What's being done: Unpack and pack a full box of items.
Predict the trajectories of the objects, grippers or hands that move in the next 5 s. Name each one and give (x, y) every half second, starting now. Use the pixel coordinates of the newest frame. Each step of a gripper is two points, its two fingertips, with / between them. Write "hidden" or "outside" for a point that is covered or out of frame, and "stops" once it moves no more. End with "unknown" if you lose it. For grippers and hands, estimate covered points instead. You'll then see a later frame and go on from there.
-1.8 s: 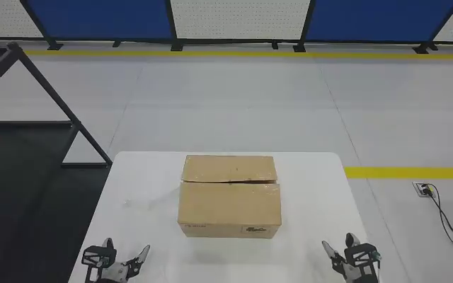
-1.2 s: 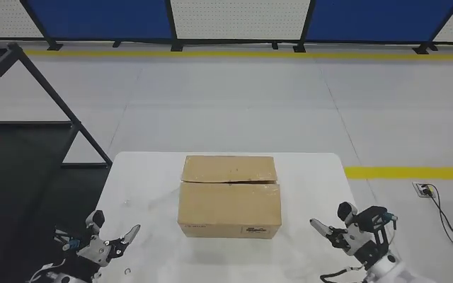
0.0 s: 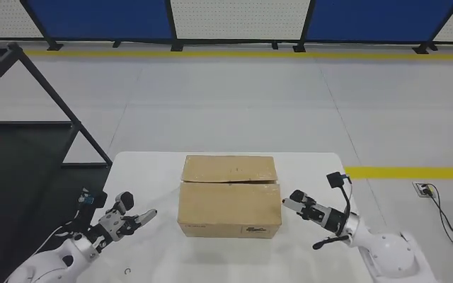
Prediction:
robot's left gripper: (129, 194)/(157, 213) (131, 196)/(156, 212) (137, 197)/(162, 215) (144, 201)/(168, 220) (145, 203)/(169, 222) (145, 203)/(169, 222) (145, 203)/(169, 222) (145, 204)/(169, 223) (147, 223)/(157, 244) (149, 226)/(158, 247) (154, 234)/(160, 254)
robot's right gripper: (283, 201)/(292, 196) (278, 198)/(275, 196) (283, 232)/(273, 218) (275, 261)/(268, 240) (266, 271)/(268, 248) (258, 265)/(266, 245) (273, 268)/(271, 239) (280, 212)/(285, 197) (275, 174)/(280, 182) (273, 170)/(280, 184) (271, 162)/(276, 184)

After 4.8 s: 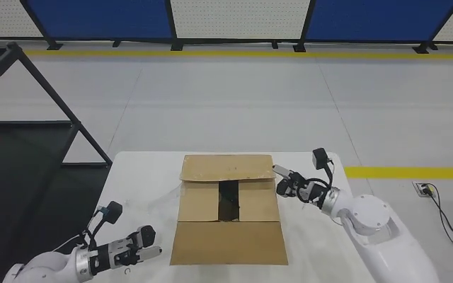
cardboard box: (229, 205) (229, 205) (229, 205) (229, 206) (226, 214) (224, 218) (224, 218) (224, 218) (224, 217) (224, 214) (224, 212)
robot's left gripper: (153, 231)/(160, 252) (158, 240)/(162, 259) (175, 248)/(177, 254) (183, 252)/(183, 252) (180, 262)/(180, 262) (178, 269)/(178, 269) (164, 256)/(160, 260) (143, 240)/(136, 249) (139, 230)/(128, 234) stops
robot's right gripper: (273, 166)/(279, 186) (268, 159)/(274, 180) (271, 159)/(275, 180) (274, 160)/(278, 181) (274, 158)/(278, 179) (277, 157)/(280, 178) (277, 160)/(279, 180) (272, 163)/(278, 185) (260, 160)/(265, 182) (252, 129)/(256, 155) (251, 128)/(254, 155)

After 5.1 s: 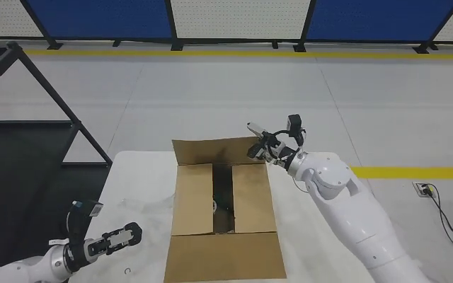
robot's left gripper: (140, 230)/(130, 234) (139, 231)/(128, 235) (139, 231)/(128, 235) (139, 231)/(128, 235) (139, 231)/(128, 235) (111, 219)/(112, 222) (111, 218)/(117, 218) (104, 218)/(110, 217) (102, 216)/(109, 215) (97, 217)/(101, 215) (100, 216)/(107, 214)
robot's right gripper: (249, 123)/(251, 151) (243, 117)/(248, 146) (236, 127)/(247, 154) (235, 123)/(246, 150) (221, 127)/(229, 150) (214, 151)/(227, 170) (202, 176)/(221, 193) (188, 182)/(209, 195) (161, 166)/(182, 178) (132, 173)/(158, 184) (133, 174)/(158, 186)

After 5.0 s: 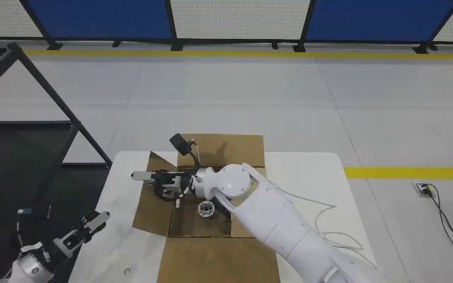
robot's left gripper: (100, 216)/(107, 214) (105, 220)/(118, 217) (107, 225)/(127, 221) (110, 228)/(134, 222) (116, 230)/(142, 223) (111, 225)/(136, 217) (100, 216)/(121, 209) (93, 203)/(101, 202) (139, 198)/(151, 207) (179, 205)/(197, 212) (192, 207)/(212, 211)
robot's right gripper: (133, 174)/(158, 186) (130, 181)/(156, 194) (126, 185)/(152, 197) (130, 172)/(153, 182) (146, 170)/(165, 180) (154, 171)/(172, 180) (158, 172)/(176, 182) (164, 171)/(179, 182) (212, 167)/(216, 176) (246, 178)/(252, 187) (250, 183)/(253, 192)

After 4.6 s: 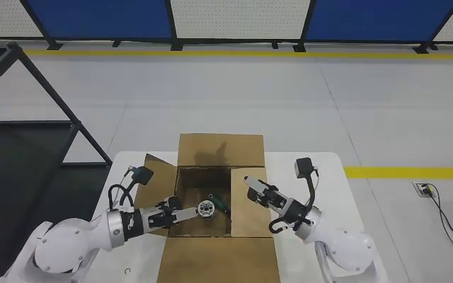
cardboard box: (218, 211) (218, 211) (218, 211) (224, 207) stops
robot's left gripper: (179, 205)/(197, 212) (202, 207)/(223, 210) (231, 204)/(253, 201) (245, 191)/(266, 190) (263, 180)/(287, 177) (284, 176)/(310, 172) (284, 170)/(309, 166) (260, 161)/(281, 162) (256, 155)/(277, 154) (199, 155)/(212, 153) (137, 159)/(138, 153)
robot's right gripper: (246, 178)/(252, 187) (260, 184)/(261, 193) (298, 196)/(291, 204) (284, 210)/(282, 212) (284, 225)/(281, 218) (279, 212)/(285, 211) (291, 198)/(301, 209) (301, 193)/(308, 209) (295, 194)/(303, 209) (295, 189)/(301, 209) (293, 192)/(300, 213)

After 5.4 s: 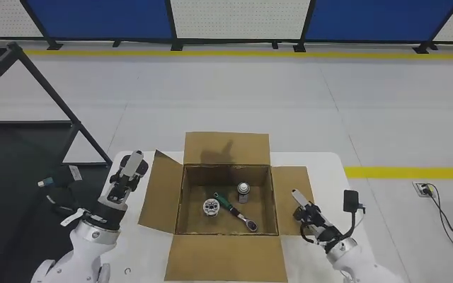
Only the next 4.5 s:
blue spray can: (243, 193) (243, 193) (243, 193) (243, 193) (243, 193) (243, 193) (243, 192) (272, 178) (332, 187) (351, 211)
robot's left gripper: (138, 159)/(138, 153) (92, 177)/(78, 168) (82, 194)/(62, 183) (89, 195)/(68, 182) (87, 198)/(61, 186) (88, 198)/(63, 185) (89, 197)/(64, 184) (109, 192)/(94, 175) (109, 186)/(90, 169) (105, 185)/(85, 168)
robot's right gripper: (293, 191)/(300, 210) (236, 192)/(262, 200) (216, 190)/(248, 196) (211, 194)/(249, 195) (219, 188)/(258, 185) (227, 188)/(258, 187) (235, 183)/(246, 183) (257, 172)/(271, 172) (349, 183)/(360, 190) (356, 204)/(366, 212)

